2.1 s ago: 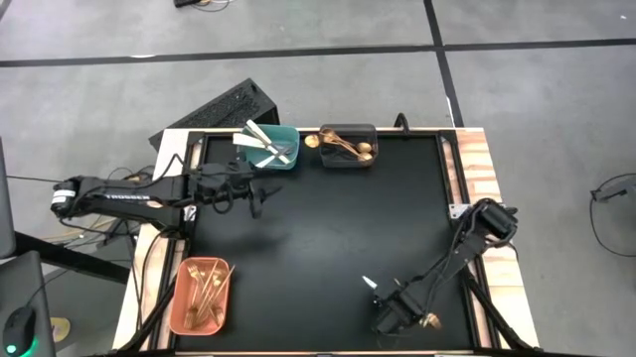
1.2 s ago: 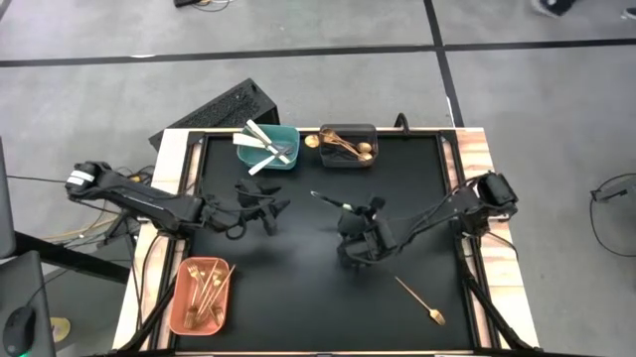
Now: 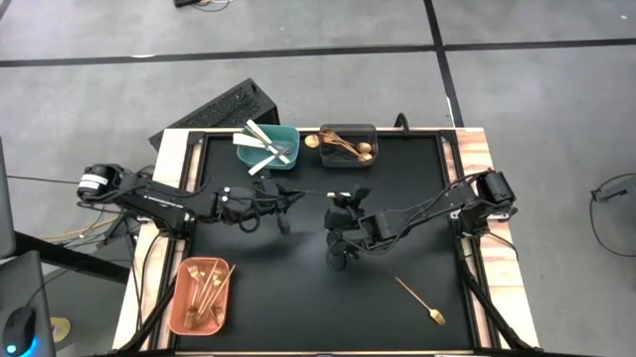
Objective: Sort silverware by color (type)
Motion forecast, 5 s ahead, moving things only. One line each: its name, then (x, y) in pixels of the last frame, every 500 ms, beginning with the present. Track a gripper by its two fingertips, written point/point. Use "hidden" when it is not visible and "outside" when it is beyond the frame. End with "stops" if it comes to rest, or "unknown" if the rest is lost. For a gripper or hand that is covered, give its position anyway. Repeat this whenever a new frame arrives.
silver knife: (324, 192) (280, 145) (260, 141) (277, 153) stops
gold fork: (420, 301) (420, 301) (420, 301) (420, 301) (420, 301) (420, 301) (419, 300) (390, 289) (349, 241) (318, 234) (312, 235)
left gripper: (305, 193)/(303, 190) (268, 147)/(265, 144) (247, 140)/(241, 135) (245, 146)/(233, 135) (256, 160)/(250, 149) (256, 176)/(251, 164) (257, 177)/(252, 165) (270, 198)/(266, 185) (282, 217)/(282, 203) (291, 234)/(293, 218) (303, 233)/(306, 218)
right gripper: (333, 196)/(337, 192) (331, 212)/(343, 199) (341, 214)/(354, 203) (359, 238)/(365, 225) (379, 270)/(383, 258) (392, 298)/(396, 286) (395, 302)/(401, 289) (378, 290)/(382, 284) (346, 242)/(349, 239) (315, 234)/(317, 231) (308, 235)/(310, 231)

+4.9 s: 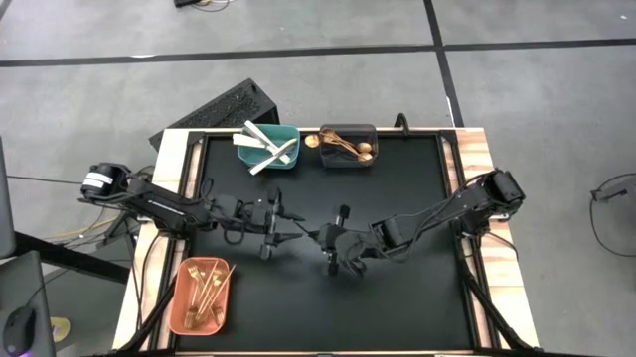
gold fork: (312, 235) (312, 234) (269, 247) (219, 284) (205, 304) stops
left gripper: (303, 235)/(306, 219) (302, 223)/(303, 216) (268, 238)/(268, 234) (222, 273)/(222, 269) (219, 266)/(219, 260) (241, 231)/(237, 220) (255, 218)/(254, 211) (257, 198)/(256, 193) (250, 201)/(249, 196) (247, 204)/(246, 199) (247, 206)/(246, 201)
right gripper: (308, 235)/(310, 232) (306, 234)/(308, 229) (327, 219)/(331, 210) (355, 205)/(361, 193) (373, 202)/(378, 191) (389, 201)/(390, 193) (366, 224)/(367, 220) (365, 223)/(366, 220) (376, 218)/(376, 215) (385, 215)/(385, 212) (391, 214)/(391, 211)

